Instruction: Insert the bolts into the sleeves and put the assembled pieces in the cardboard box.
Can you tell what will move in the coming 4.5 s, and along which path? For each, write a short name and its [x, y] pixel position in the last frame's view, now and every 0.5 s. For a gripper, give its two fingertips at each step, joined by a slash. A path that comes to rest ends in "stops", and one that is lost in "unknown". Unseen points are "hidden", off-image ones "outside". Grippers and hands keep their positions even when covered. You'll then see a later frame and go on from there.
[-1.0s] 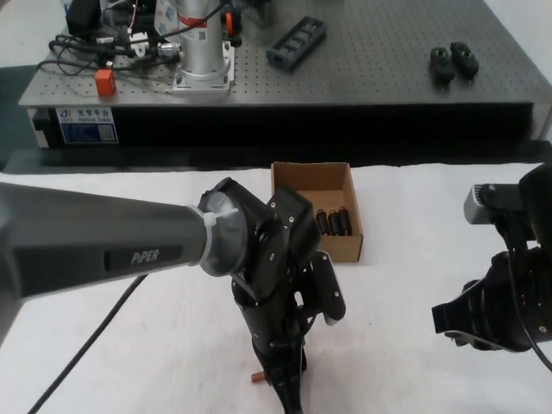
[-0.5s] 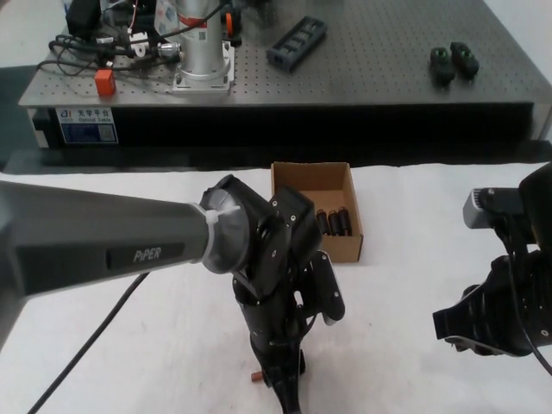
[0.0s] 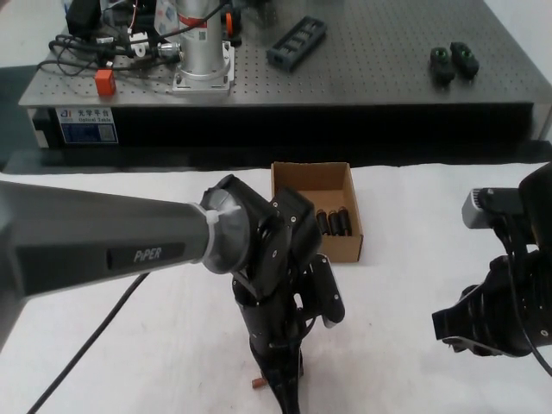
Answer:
brown bolt: [274, 377] [311, 248] [333, 204] [338, 206] [338, 205] [342, 229] [348, 193] [316, 218] [307, 229] [307, 229]
black sleeve: [461, 343] [383, 358] [342, 321] [335, 279] [336, 256] [342, 231] [347, 184] [316, 212] [306, 224] [306, 224]
left gripper: [291, 377]/[287, 367] [324, 236]/[319, 227] [345, 189]/[340, 179] [350, 190]/[345, 180] [350, 189]/[345, 179] [359, 187]/[340, 179] [311, 211]/[292, 202] [239, 311]/[219, 281] [177, 403]/[157, 364] outside
right gripper: [454, 346]/[463, 334] [374, 358]/[381, 347] [332, 319]/[338, 308] [326, 277]/[332, 268] [327, 255]/[333, 247] [331, 230]/[337, 223] [337, 189]/[345, 179] [310, 210]/[320, 206] [317, 218]/[337, 216] [405, 332]/[418, 327]

